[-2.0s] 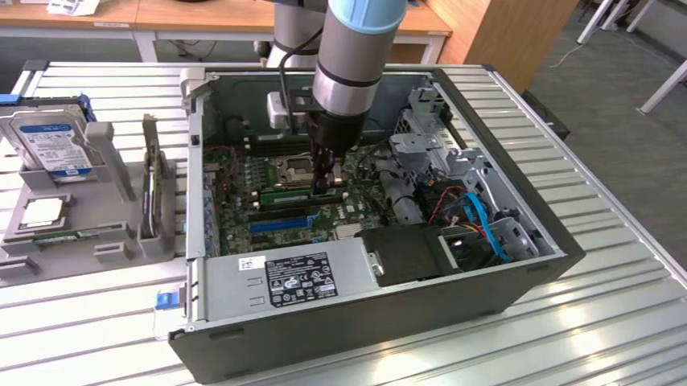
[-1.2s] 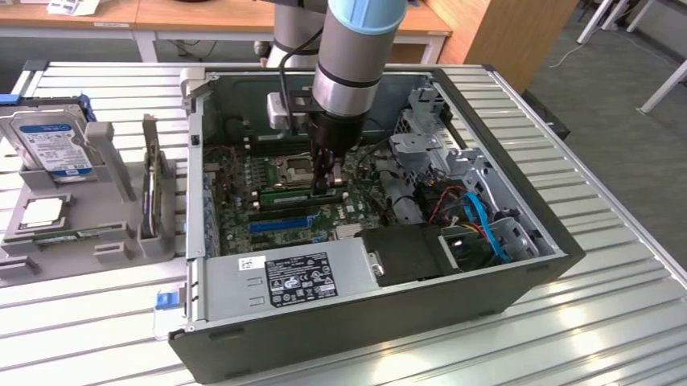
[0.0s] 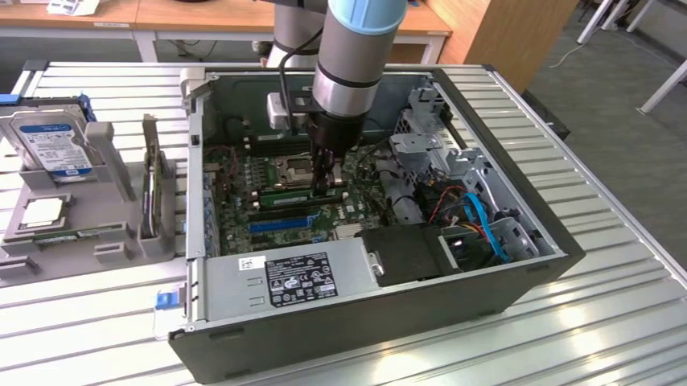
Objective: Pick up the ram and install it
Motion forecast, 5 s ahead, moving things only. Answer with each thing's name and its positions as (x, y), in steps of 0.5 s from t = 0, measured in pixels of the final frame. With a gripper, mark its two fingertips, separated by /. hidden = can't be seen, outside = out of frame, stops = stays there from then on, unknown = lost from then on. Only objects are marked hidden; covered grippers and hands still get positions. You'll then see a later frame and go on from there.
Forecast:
black robot gripper: (319, 195)/(319, 191) (319, 195)/(319, 191) (319, 194)/(319, 190) (319, 193)/(319, 189) (320, 189)/(320, 185) (320, 185)/(320, 181) (321, 181)/(321, 177) (321, 176)/(321, 172) (323, 172)/(322, 167) (324, 166)/(323, 162) (325, 161)/(324, 157)

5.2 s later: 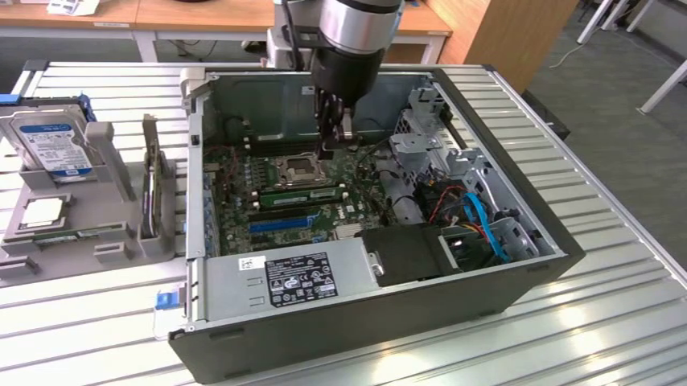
black robot gripper: (325, 159)/(324, 154) (326, 153)/(325, 148) (327, 147)/(326, 143) (327, 143)/(326, 138) stops

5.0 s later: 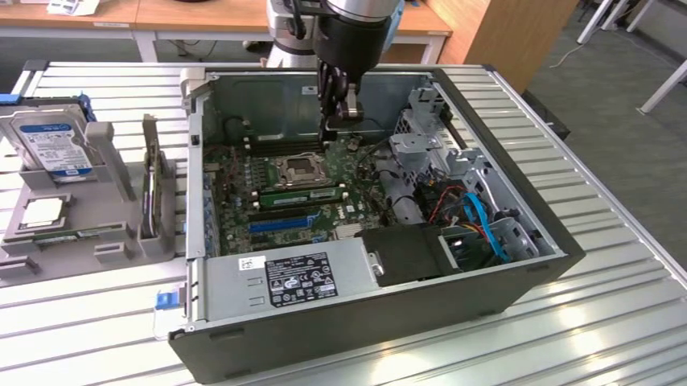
black robot gripper: (328, 140)/(327, 136) (332, 140)/(331, 136) (338, 140)/(337, 136) (344, 140)/(342, 135) (348, 139)/(347, 135) (352, 140)/(351, 135) (352, 141)/(351, 137) (351, 142)/(350, 138) (350, 145)/(350, 141) (350, 149)/(349, 144) (349, 152)/(349, 148)

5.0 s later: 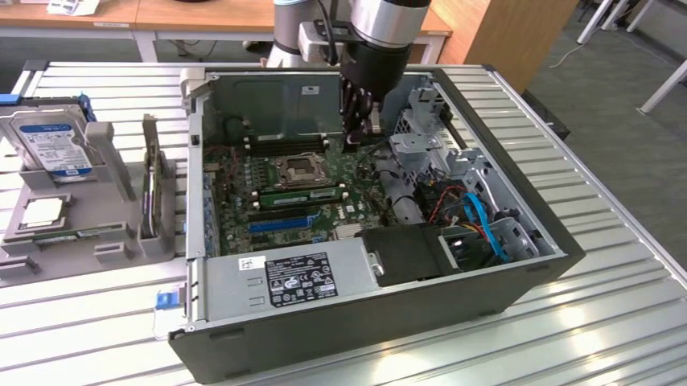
black robot gripper: (349, 152)/(349, 148) (348, 156)/(348, 151) (348, 159)/(348, 155) (347, 163)/(347, 158) (346, 166)/(346, 162) (346, 168)/(346, 164) (345, 169)/(345, 165) (344, 171)/(344, 167) (344, 173)/(344, 169) stops

